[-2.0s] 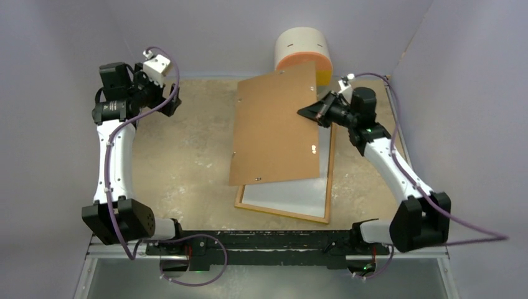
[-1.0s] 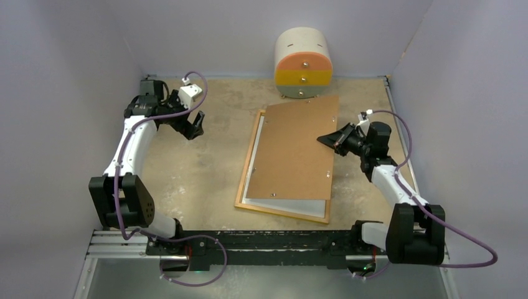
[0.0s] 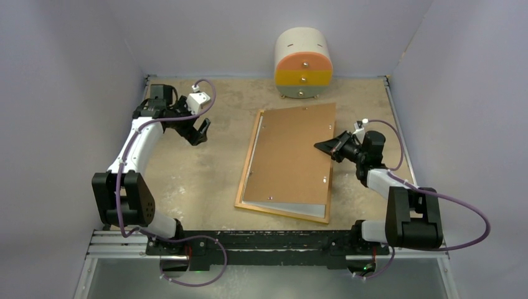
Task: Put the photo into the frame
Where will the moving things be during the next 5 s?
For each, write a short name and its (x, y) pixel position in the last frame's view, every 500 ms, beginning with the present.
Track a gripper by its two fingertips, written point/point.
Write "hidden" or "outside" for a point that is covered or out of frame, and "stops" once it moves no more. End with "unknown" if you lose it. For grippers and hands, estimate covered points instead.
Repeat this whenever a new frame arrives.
brown backing board: (293, 154) (292, 156) (291, 156) (286, 157) (272, 161) (265, 164) stops
wooden picture frame: (290, 164) (290, 164) (290, 164) (286, 164) (273, 167) (265, 167) stops
white photo sheet: (290, 164) (290, 164) (290, 164) (286, 164) (273, 167) (265, 167) (265, 167) hidden hidden hidden hidden
robot's left gripper: (191, 123)/(207, 139) (193, 124)/(208, 141) (194, 125)/(209, 142) (194, 127)/(209, 143) (190, 138)/(205, 154) (189, 145)/(204, 161) (188, 145)/(203, 161) (188, 146)/(202, 162) (203, 153)/(212, 161) (215, 163)/(220, 166) (217, 166)/(220, 168)
robot's right gripper: (315, 144)/(315, 144) (314, 147)/(314, 147) (314, 147)/(314, 147) (306, 148)/(306, 148) (292, 152)/(293, 153) (278, 145)/(292, 155) (278, 151)/(297, 159) (286, 146)/(306, 153) (258, 158)/(272, 161) (223, 187)/(236, 186) (219, 187)/(229, 187)

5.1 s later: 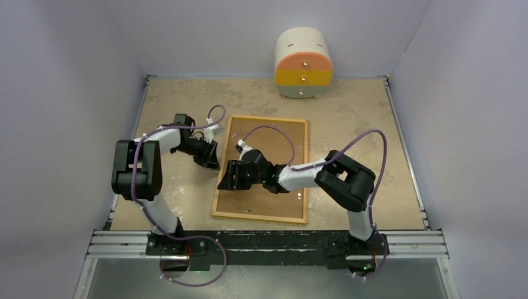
robot's right gripper: (218, 187)/(228, 187) (217, 186)/(224, 186) (219, 185)/(223, 185) (220, 183)/(222, 183) (223, 185)/(228, 185) (221, 184)/(225, 184) (220, 183)/(223, 183) (220, 182)/(223, 182) (220, 182)/(222, 182) (227, 175)/(233, 176) (222, 180)/(227, 181)

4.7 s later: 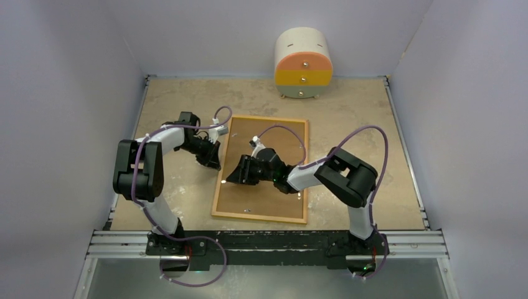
robot's left gripper: (220, 168)/(221, 168) (222, 168)/(222, 168) (221, 150)/(226, 155) (227, 139)/(230, 141) stops
robot's right gripper: (227, 180)/(233, 180) (221, 181)/(227, 182) (240, 145)/(250, 149) (239, 132)/(247, 135) (235, 132)/(241, 134) (232, 133)/(237, 136) (232, 132)/(237, 135) (230, 131)/(235, 133) (230, 132)/(233, 134) (233, 128)/(238, 129) (230, 131)/(233, 132)

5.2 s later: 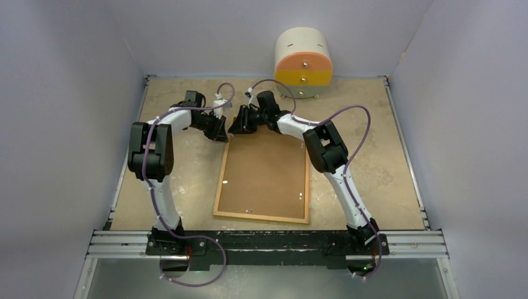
brown backing board: (266, 168) (266, 168) (266, 168) (266, 168) (262, 166) (246, 164) (245, 164) (245, 164) (248, 165) (261, 168) (272, 172)
wooden picture frame: (266, 168) (266, 168) (266, 168) (266, 168) (262, 166) (246, 164) (245, 164) (245, 164) (248, 165) (261, 168) (272, 172)
robot's left gripper: (227, 140)/(228, 141) (226, 141)/(228, 142) (219, 144)/(222, 147) (210, 167)/(212, 172) (215, 174)/(217, 181) (215, 191)/(218, 205) (202, 132)/(209, 149) (175, 131)/(185, 140) (184, 147)/(188, 152) (205, 165)/(209, 170) (213, 154)/(216, 158)
robot's right gripper: (228, 133)/(232, 134) (227, 134)/(230, 135) (231, 123)/(242, 127) (300, 126)/(316, 136) (281, 127)/(297, 136) (232, 115)/(250, 117) (255, 108)/(276, 111) (290, 167)/(309, 174) (290, 164)/(307, 174) (307, 145)/(324, 156) (281, 132)/(295, 139)

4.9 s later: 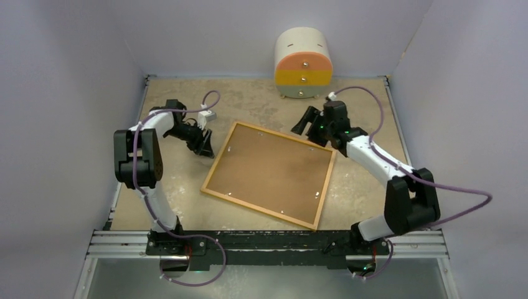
brown backing board: (272, 172) (272, 172) (272, 172) (272, 172) (272, 172) (272, 172) (272, 172) (272, 172) (273, 171) (261, 168) (246, 162)
wooden picture frame: (272, 172) (272, 172) (272, 172) (272, 172) (272, 172) (272, 172) (272, 172) (272, 172) (273, 171) (261, 168) (246, 162)
robot's left gripper: (209, 151)/(214, 156) (216, 158)/(218, 159) (216, 159)/(217, 159) (216, 159)/(217, 159) (216, 159)/(217, 159) (216, 159)/(217, 159) (212, 158)/(214, 159) (203, 164)/(206, 169) (206, 169)/(209, 175) (202, 185)/(204, 191) (206, 202)/(208, 208)
robot's right gripper: (292, 130)/(307, 138) (235, 140)/(246, 144) (223, 146)/(234, 150) (223, 145)/(232, 149) (221, 145)/(229, 149) (219, 145)/(227, 149) (223, 142)/(236, 149) (315, 135)/(330, 149) (319, 151)/(334, 165) (279, 120)/(297, 128) (242, 107)/(260, 111)

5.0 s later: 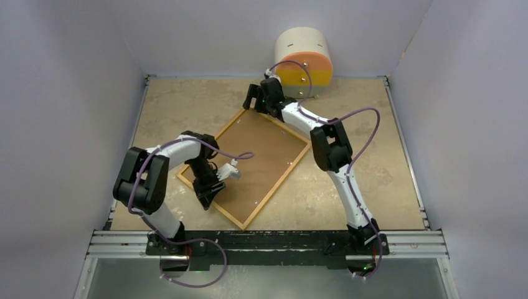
brown backing board: (245, 162) (245, 162) (245, 162) (257, 163) (268, 164) stops
wooden picture frame: (245, 162) (245, 162) (245, 162) (257, 163) (268, 164) stops
robot's left gripper: (207, 202)/(209, 208) (213, 157)/(216, 168) (174, 153)/(179, 157) (201, 160)/(203, 163) (216, 166)/(219, 169) (217, 171)/(218, 172) (217, 171)/(218, 172) (217, 171)/(218, 172) (217, 172)/(218, 172) (217, 172)/(218, 172) (214, 165)/(216, 167)
robot's right gripper: (242, 107)/(260, 111) (242, 111)/(262, 113) (274, 158)/(294, 162) (283, 164)/(302, 172) (269, 160)/(286, 167) (228, 169)/(242, 173) (221, 172)/(230, 176) (219, 170)/(226, 173) (220, 169)/(225, 171) (219, 169)/(224, 171) (227, 155)/(235, 160)

